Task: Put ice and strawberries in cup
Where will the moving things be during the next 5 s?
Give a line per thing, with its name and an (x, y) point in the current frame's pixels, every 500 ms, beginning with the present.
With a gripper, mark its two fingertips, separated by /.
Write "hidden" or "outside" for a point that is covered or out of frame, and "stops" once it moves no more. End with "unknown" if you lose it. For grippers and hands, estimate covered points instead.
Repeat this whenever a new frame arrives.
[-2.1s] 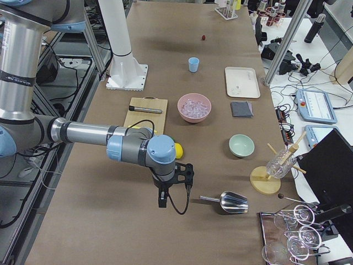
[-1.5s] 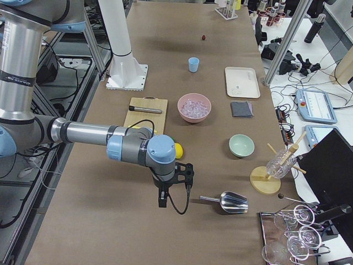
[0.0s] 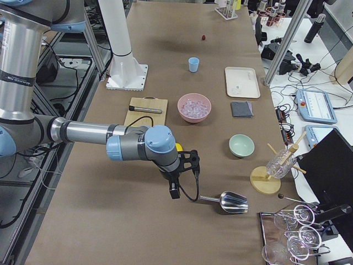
clear ice cube: (189, 112) hidden hidden hidden (189, 112) (189, 112) (189, 112) (189, 112) (189, 112) (189, 105) (191, 90)
robot's right gripper: (176, 174)/(178, 194) (187, 153)/(186, 172) (197, 126)/(194, 142) (199, 106)/(196, 119) (194, 100)/(191, 111) (189, 103)/(187, 113) (189, 106)/(187, 114) (191, 106)/(189, 112) (190, 108)/(189, 113) (191, 108)/(190, 111) (196, 98)/(195, 101)

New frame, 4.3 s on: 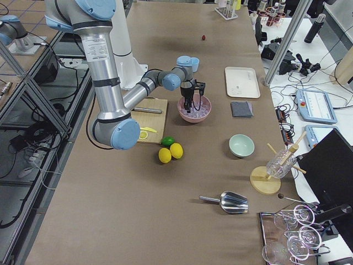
clear ice cube: (189, 112) (190, 97) (192, 83) (194, 68) (194, 60) hidden hidden hidden hidden hidden hidden
robot's right gripper: (190, 108)/(189, 113) (193, 106)/(192, 108) (198, 88)/(197, 91) (195, 66)/(194, 69) (195, 58)/(194, 60) (195, 56)/(194, 58) (197, 52)/(194, 58) (203, 54)/(200, 64) (206, 74)/(204, 84) (202, 90)/(202, 101) (197, 97)/(196, 107)

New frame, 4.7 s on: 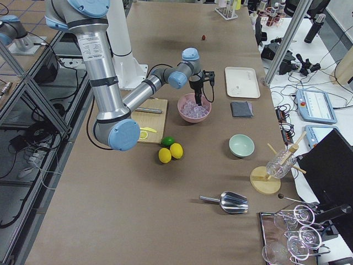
clear ice cube: (191, 107) (191, 107) (191, 107) (191, 107) (191, 105) (192, 102) (193, 93) (194, 78) (195, 63) (195, 56) hidden
robot's right gripper: (200, 94)/(200, 105) (195, 97)/(193, 107) (193, 97)/(189, 107) (192, 101)/(189, 107) (191, 102)/(189, 106) (191, 101)/(190, 105) (196, 86)/(195, 89) (198, 63)/(197, 66) (199, 53)/(197, 56) (197, 54)/(195, 57) (199, 50)/(195, 57)

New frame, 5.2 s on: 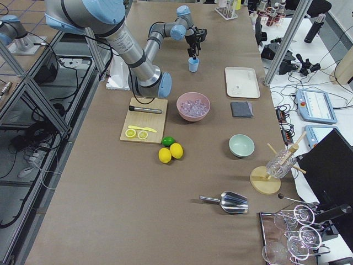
clear ice cube: (194, 108) (194, 108) (194, 108) (194, 108) (194, 108) (194, 108) (194, 108) (194, 108) (194, 108) (195, 95) (196, 83)
robot's right gripper: (199, 51)/(195, 60) (198, 62)/(195, 72) (196, 80)/(194, 90) (197, 90)/(195, 100) (201, 98)/(198, 107) (195, 101)/(194, 108) (195, 104)/(193, 109) (194, 105)/(193, 110) (194, 105)/(194, 108) (196, 100)/(195, 103) (198, 83)/(197, 86)

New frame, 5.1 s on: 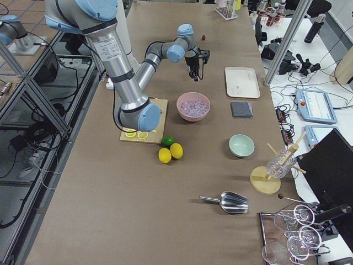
clear ice cube: (196, 81) (195, 72) (194, 64) hidden hidden hidden hidden hidden hidden hidden hidden
robot's left gripper: outside/(197, 1) outside/(197, 2) outside/(197, 2) outside/(197, 2) outside/(197, 2) outside/(201, 2) (209, 7)/(205, 10) (209, 15)/(206, 19) (208, 22)/(205, 26) (209, 28)/(206, 33) (208, 32)/(204, 37)
robot's right gripper: (197, 79)/(196, 82) (196, 60)/(195, 63) (194, 57)/(193, 59) (194, 54)/(191, 60) (200, 61)/(194, 69) (198, 80)/(194, 88) (204, 94)/(203, 104) (200, 128)/(202, 144) (186, 166)/(188, 185) (173, 182)/(175, 203) (174, 183)/(175, 204)

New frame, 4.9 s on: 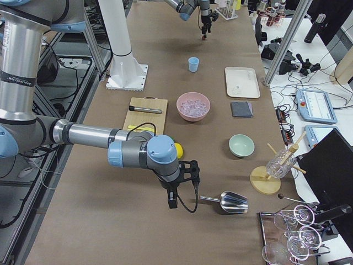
red strawberry: (204, 38) (204, 38) (204, 38) (204, 38) (204, 38) (203, 37) (203, 37) (199, 43) (194, 52) hidden hidden
robot's left gripper: (208, 32)/(204, 37) (206, 32)/(202, 37) (205, 34)/(202, 38) (205, 35)/(202, 38) (205, 36)/(202, 39) (204, 37)/(202, 39) (204, 37)/(202, 38) (199, 43)/(198, 44) (193, 54)/(193, 55) stops

